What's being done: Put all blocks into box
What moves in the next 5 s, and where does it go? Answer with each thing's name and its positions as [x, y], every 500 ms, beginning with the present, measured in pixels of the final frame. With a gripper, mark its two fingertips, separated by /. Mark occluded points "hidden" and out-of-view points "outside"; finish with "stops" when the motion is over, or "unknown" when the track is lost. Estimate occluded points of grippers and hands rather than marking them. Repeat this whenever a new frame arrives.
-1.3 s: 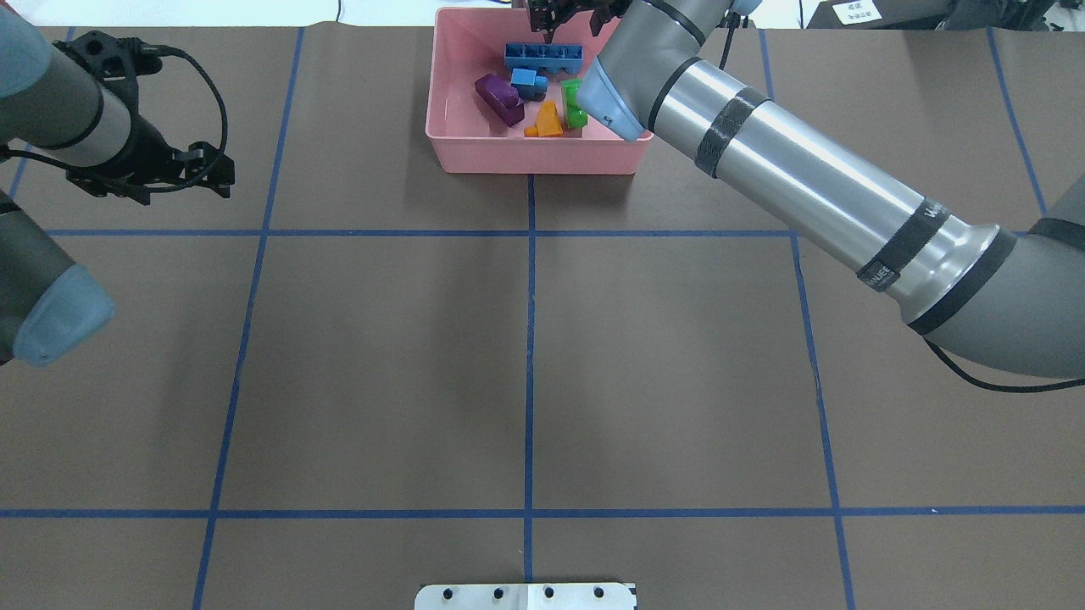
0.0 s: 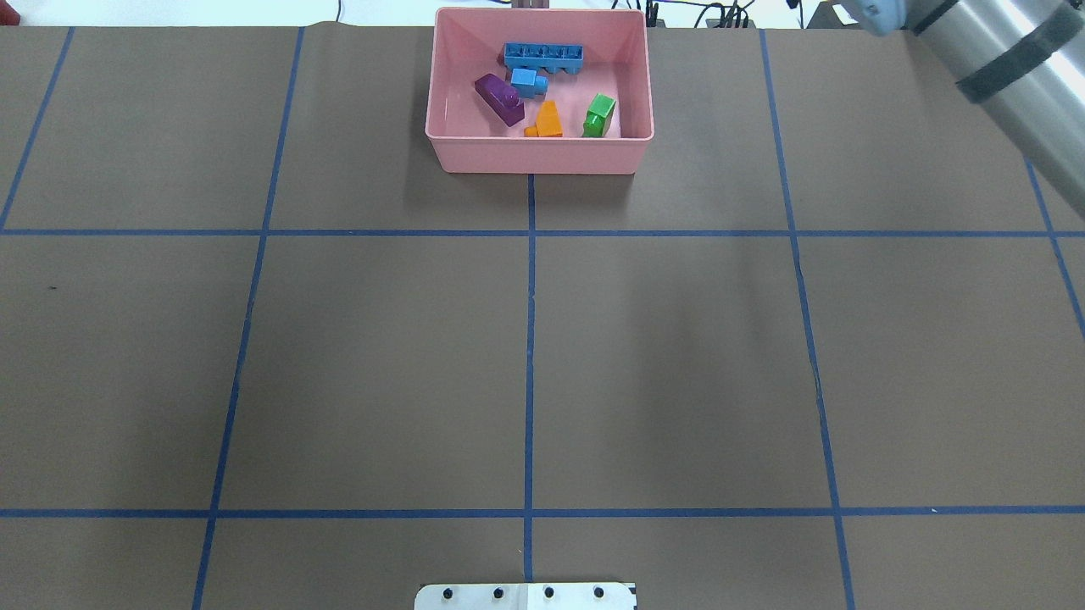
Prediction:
robot's right gripper: [789, 5]/outside [910, 52]/[977, 31] [1013, 115]/[1077, 97] outside outside outside outside outside outside outside outside

